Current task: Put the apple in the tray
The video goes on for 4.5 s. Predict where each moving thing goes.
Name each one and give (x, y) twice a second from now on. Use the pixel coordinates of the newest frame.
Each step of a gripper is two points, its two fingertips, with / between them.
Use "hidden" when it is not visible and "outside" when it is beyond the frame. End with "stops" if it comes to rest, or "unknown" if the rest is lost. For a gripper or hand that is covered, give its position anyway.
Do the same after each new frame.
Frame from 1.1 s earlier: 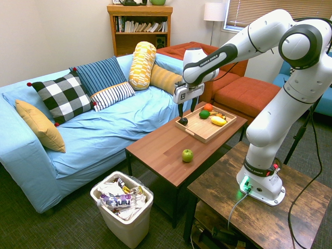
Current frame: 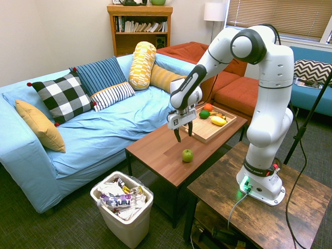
green apple: (187, 156) (187, 156) (187, 156) (187, 153) (183, 137) (191, 132) (200, 126) (208, 121) stops
robot gripper: (179, 142)/(190, 136) (182, 154)/(193, 147) (184, 158)/(194, 152) (183, 156)/(192, 151) (178, 141)/(187, 136) (187, 135)/(196, 131) (195, 129)/(205, 126) (203, 123)/(213, 121) (202, 124)/(212, 122) (200, 125)/(211, 122)

